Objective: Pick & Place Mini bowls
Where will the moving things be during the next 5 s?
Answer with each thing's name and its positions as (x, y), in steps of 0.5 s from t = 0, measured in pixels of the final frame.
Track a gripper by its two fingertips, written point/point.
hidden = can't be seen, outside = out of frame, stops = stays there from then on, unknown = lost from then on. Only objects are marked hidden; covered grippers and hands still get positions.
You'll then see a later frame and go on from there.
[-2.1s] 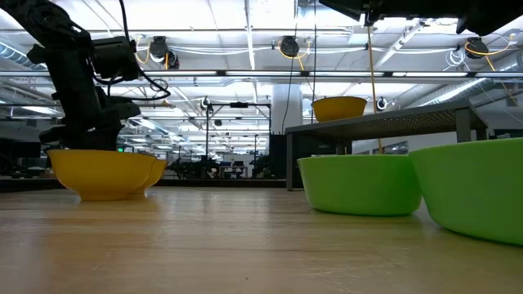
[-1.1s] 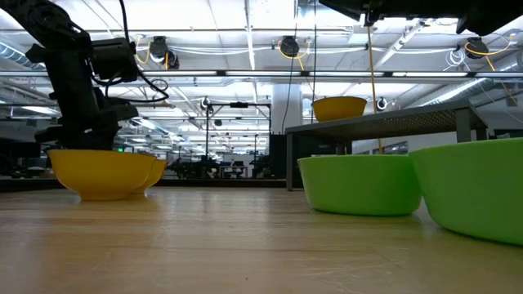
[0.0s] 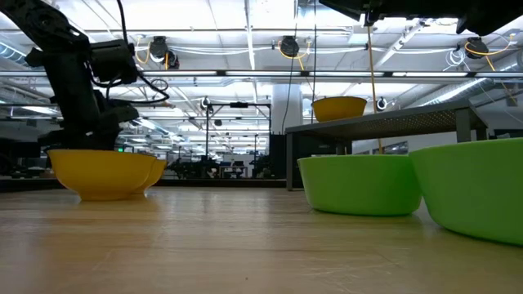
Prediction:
yellow bowl with patterned interior: (131, 176) (131, 176) (131, 176) (132, 176) (139, 172) (157, 153) (195, 100) (205, 68) (208, 64) (215, 57) (218, 55)
robot's left gripper: (103, 174)/(113, 172) (102, 175)/(112, 172) (107, 170)/(117, 167) (103, 171)/(113, 168) (113, 171)/(116, 170) (142, 146)/(142, 146) (191, 85)/(191, 85) (202, 45)/(202, 46) (199, 37)/(200, 37) (206, 29)/(206, 29) (207, 29)/(207, 29)
robot's right gripper: outside outside outside outside outside outside (309, 12)/(310, 16) (278, 28)/(290, 29) (246, 32)/(262, 32) (239, 47)/(253, 47) (246, 54)/(252, 54)

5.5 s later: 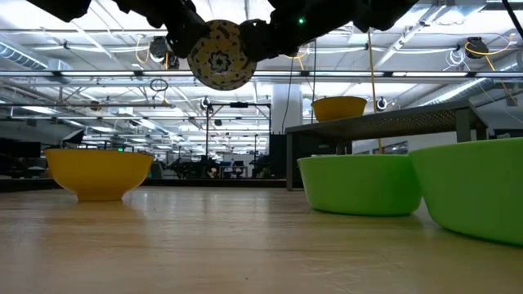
yellow bowl with patterned interior: (222, 56) (221, 56) (218, 61) (232, 62) (271, 27) (297, 43) (326, 80) (337, 83) (340, 93) (340, 105) (338, 105)
robot's left gripper: (208, 27)/(209, 29) (205, 25)/(209, 27) (194, 4)/(215, 14) outside (201, 5)/(200, 0) (205, 18)/(203, 13) (203, 22)/(201, 17) stops
robot's right gripper: (249, 51)/(249, 51) (247, 51)/(247, 51) (246, 57)/(246, 57) (248, 51)/(248, 51) (290, 25)/(290, 25) (311, 47)/(311, 47) (340, 79)/(340, 79) (349, 82)/(349, 82) (351, 93)/(351, 93) (349, 105)/(349, 105) (347, 106)/(349, 108)

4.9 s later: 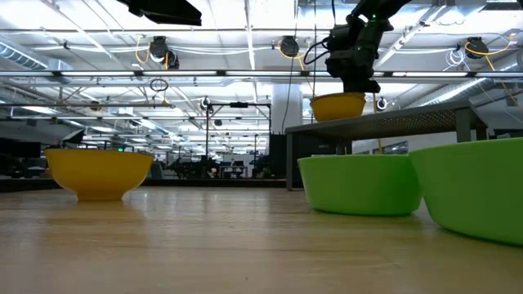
yellow bowl with patterned interior: (99, 174) (99, 174) (99, 174) (99, 174) (99, 174) (99, 174) (91, 169) (92, 171) (96, 174) (91, 172) (77, 163)
robot's left gripper: (203, 23)/(201, 18) (203, 23)/(201, 18) (202, 25)/(201, 16) (176, 68)/(178, 57) (87, 123)/(102, 116) (61, 160)/(78, 154) (40, 179)/(60, 174) (43, 179)/(63, 174) (69, 173)/(84, 162) (63, 190)/(78, 186) (53, 190)/(73, 190)
robot's right gripper: (348, 107)/(349, 108) (341, 90)/(344, 93) (321, 18)/(321, 24) outside outside stops

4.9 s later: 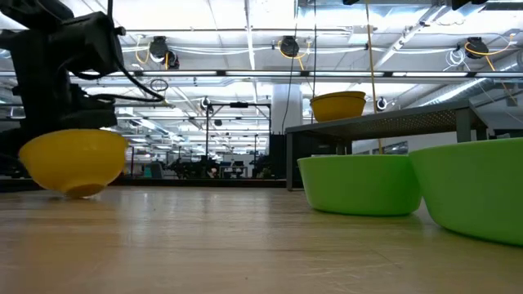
yellow bowl with patterned interior: (74, 163) (89, 167) (89, 174) (89, 174) (102, 174) (109, 174) stops
robot's left gripper: (54, 190)/(73, 190) (58, 178)/(78, 180) (67, 170)/(85, 172) (71, 169)/(84, 171) (86, 171)/(104, 165) (66, 177)/(85, 174) (79, 175)/(96, 171) (84, 174)/(99, 170) (85, 174)/(100, 169) (100, 169)/(110, 167) (108, 164)/(118, 164)

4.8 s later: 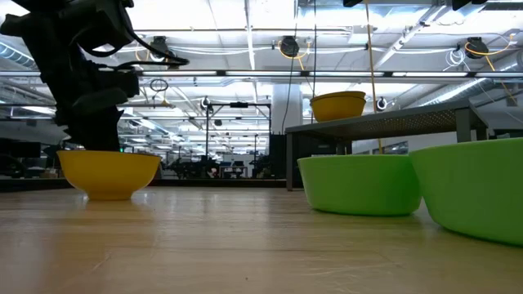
yellow bowl with patterned interior: (109, 174) (109, 174) (109, 174) (109, 174) (107, 174) (107, 174) (109, 175) (120, 170) (160, 132) (192, 73) (199, 44)
robot's left gripper: (111, 162)/(119, 163) (96, 171)/(109, 167) (74, 176)/(91, 173) (74, 176)/(91, 173) (76, 175)/(88, 173) (82, 174)/(85, 174) (83, 174)/(85, 173) (96, 169)/(96, 169) (158, 129)/(159, 129) (192, 55)/(192, 56) (192, 23)/(192, 24)
robot's right gripper: outside outside outside outside outside outside outside outside outside outside (257, 11)/(269, 16)

